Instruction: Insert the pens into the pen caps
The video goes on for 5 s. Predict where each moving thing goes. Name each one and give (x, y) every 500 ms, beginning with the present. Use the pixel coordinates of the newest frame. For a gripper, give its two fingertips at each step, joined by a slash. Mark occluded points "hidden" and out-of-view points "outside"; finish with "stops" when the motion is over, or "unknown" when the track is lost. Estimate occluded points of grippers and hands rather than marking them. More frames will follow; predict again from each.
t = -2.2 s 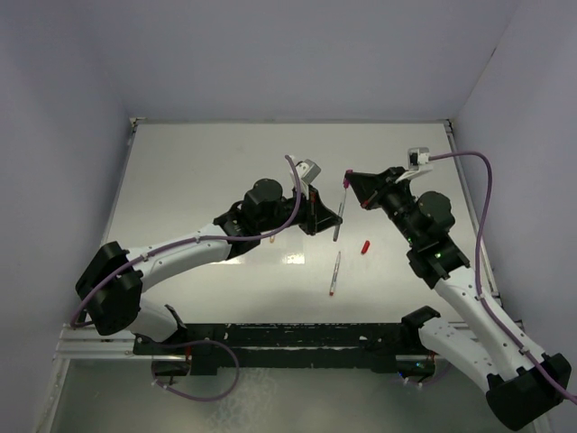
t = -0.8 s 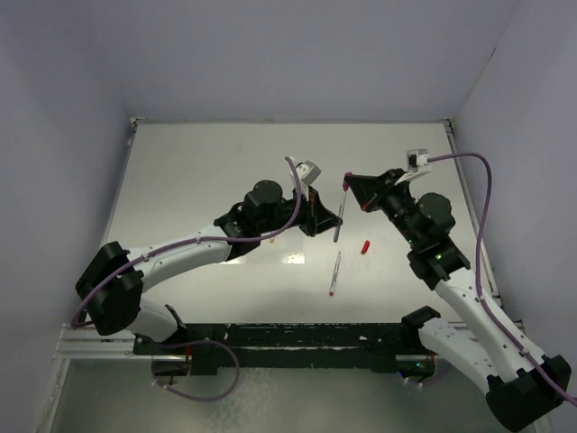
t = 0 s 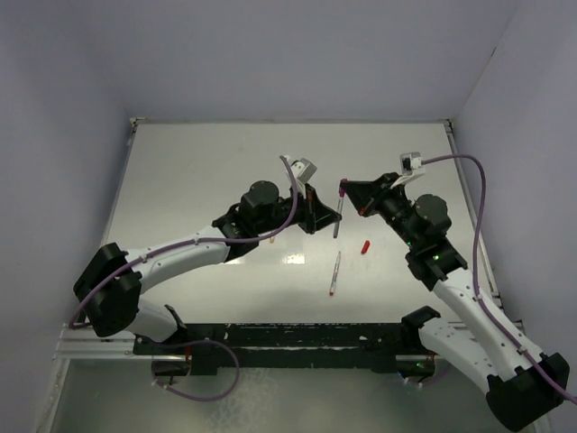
white pen with purple tip: (339, 212) (333, 211) (331, 213) (325, 211) (306, 217) (288, 222) stops
purple pen cap: (343, 188) (339, 188) (337, 191) (329, 190) (315, 195) hidden hidden hidden hidden (291, 205) (291, 205)
robot's left gripper: (340, 215)/(340, 215) (334, 211)/(334, 211) (331, 213)/(331, 213) (332, 208)/(332, 208) (304, 219)/(304, 219) (288, 224)/(288, 224) (283, 221)/(286, 221) (285, 221)/(289, 222) (298, 216)/(306, 217) (321, 248)/(331, 254) (324, 265)/(335, 272)
robot's right gripper: (344, 183)/(344, 183) (337, 184)/(337, 184) (336, 190)/(336, 190) (334, 194)/(340, 193) (351, 180)/(366, 179) (359, 196)/(375, 197) (358, 205)/(373, 205) (356, 209)/(372, 210) (365, 211)/(382, 215) (386, 213)/(404, 221) (396, 212)/(414, 222)

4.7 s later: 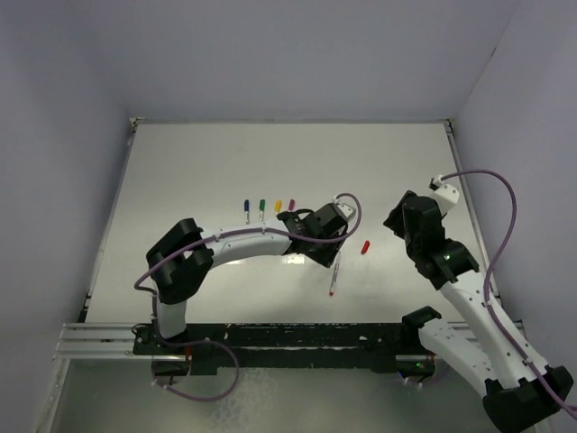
white pen with red tip: (335, 274) (334, 273) (332, 272) (327, 269) (321, 264) (317, 260) (315, 257) (312, 261) (302, 264) (297, 257) (291, 252)
robot's left gripper: (322, 256)/(332, 263) (328, 265)/(339, 273) (327, 268)/(338, 277) (316, 269)/(323, 275) (314, 267)/(323, 274) (313, 257)/(320, 263) (316, 260)/(316, 260) (317, 261)/(317, 261) (303, 266)/(303, 266) (299, 256)/(299, 256) (294, 248)/(294, 248)
robot's right gripper: (393, 211)/(410, 220) (397, 212)/(414, 222) (395, 213)/(412, 223) (392, 211)/(409, 220) (390, 211)/(407, 220) (390, 211)/(406, 220) (392, 213)/(410, 223) (384, 226)/(401, 234) (369, 235)/(386, 242) (364, 240)/(377, 244) (361, 243)/(373, 247)

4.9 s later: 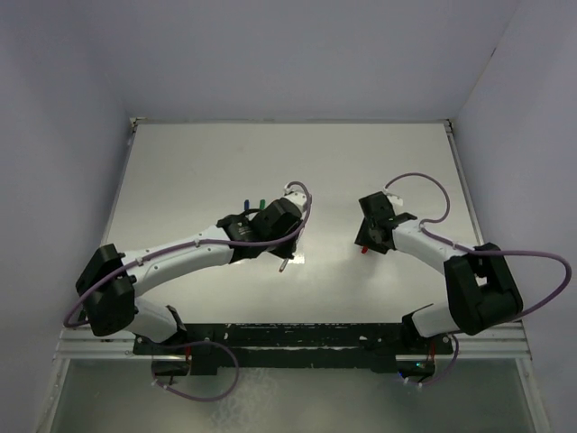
white pen with red tip: (291, 252) (290, 252) (293, 249) (307, 238) (332, 220) (344, 212) stops
red pen cap: (365, 247) (365, 247) (361, 242) (359, 218) (362, 180) (361, 169) (359, 171) stops
robot's left gripper: (294, 248)/(294, 248) (293, 248)/(293, 248) (294, 247)/(294, 247) (311, 236)/(311, 236) (338, 216)/(338, 216) (346, 211)/(346, 211) stops
robot's right gripper: (362, 242)/(373, 247) (363, 243)/(370, 246) (363, 240)/(363, 240) (357, 199)/(357, 199) (363, 167)/(363, 167) (364, 164)/(364, 164) (361, 166)/(361, 166) stops

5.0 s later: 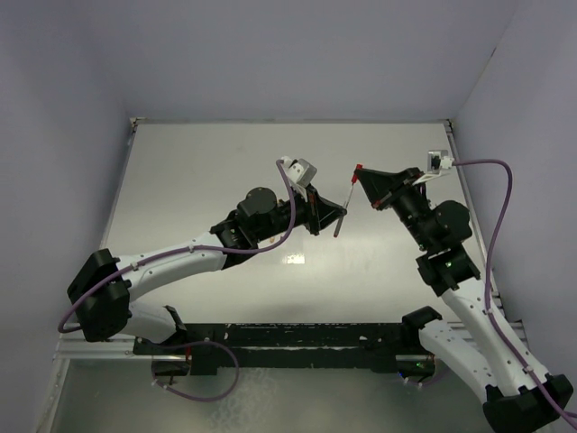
white pen with red tip: (344, 210) (344, 210) (342, 210) (341, 209) (339, 208) (335, 200) (328, 188) (308, 208) (301, 221) stops
red pen cap: (356, 173) (353, 178) (349, 183) (347, 184) (344, 185) (338, 177) (330, 165) (312, 187) hidden hidden hidden
robot's left gripper: (345, 209)/(345, 209) (345, 208)/(345, 208) (342, 207)/(342, 207) (342, 205)/(342, 205) (340, 202)/(340, 202) (337, 203)/(337, 203) (329, 187)/(329, 187) (310, 207)/(310, 207) (302, 217)/(302, 217) (304, 222)/(304, 222) (302, 221)/(307, 222)
robot's right gripper: (359, 169)/(359, 169) (357, 172)/(357, 172) (349, 181)/(349, 181) (344, 184)/(344, 184) (343, 184)/(343, 184) (342, 187)/(342, 187) (333, 197)/(336, 197) (353, 181)/(360, 181) (366, 188)/(373, 189) stops

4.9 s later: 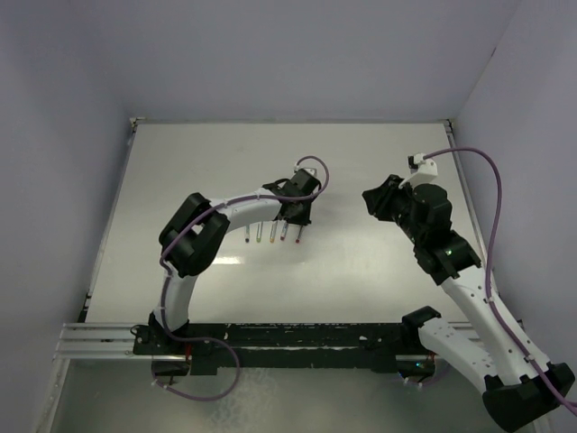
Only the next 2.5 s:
robot's left gripper: (303, 222)/(306, 222) (302, 215)/(307, 216) (272, 189)/(277, 189) (201, 188)/(207, 186) (184, 204)/(195, 201) (180, 206)/(192, 201)
robot's right gripper: (365, 192)/(372, 193) (365, 193)/(371, 194) (380, 196)/(385, 197) (429, 190)/(434, 194) (439, 189)/(444, 194) (437, 191)/(443, 197)

